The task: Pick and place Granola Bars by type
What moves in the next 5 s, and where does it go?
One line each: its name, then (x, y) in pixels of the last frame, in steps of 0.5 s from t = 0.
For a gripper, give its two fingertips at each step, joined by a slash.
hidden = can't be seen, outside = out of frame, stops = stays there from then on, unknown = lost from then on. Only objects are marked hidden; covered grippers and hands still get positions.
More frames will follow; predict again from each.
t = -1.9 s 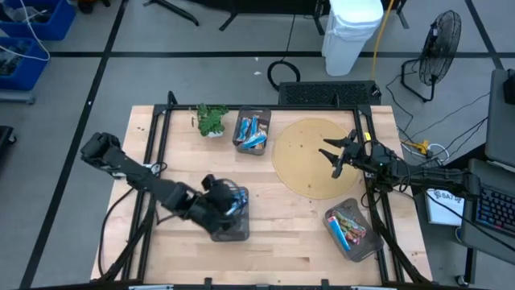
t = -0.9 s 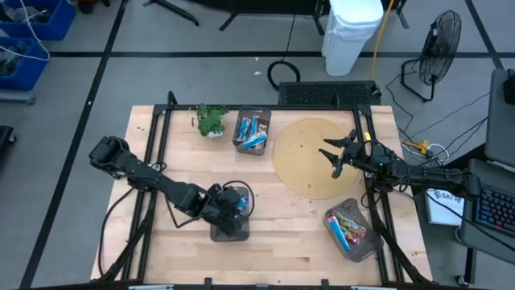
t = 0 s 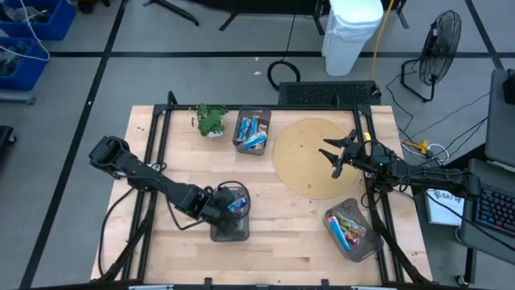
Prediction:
robot's left gripper: (230, 211)/(231, 211) (232, 219)/(232, 220) (233, 216)/(236, 223) (232, 188)/(233, 198) (218, 162)/(221, 171) (211, 158)/(213, 167) (207, 163)/(208, 172) (206, 167)/(206, 175) (205, 161)/(206, 170) stops

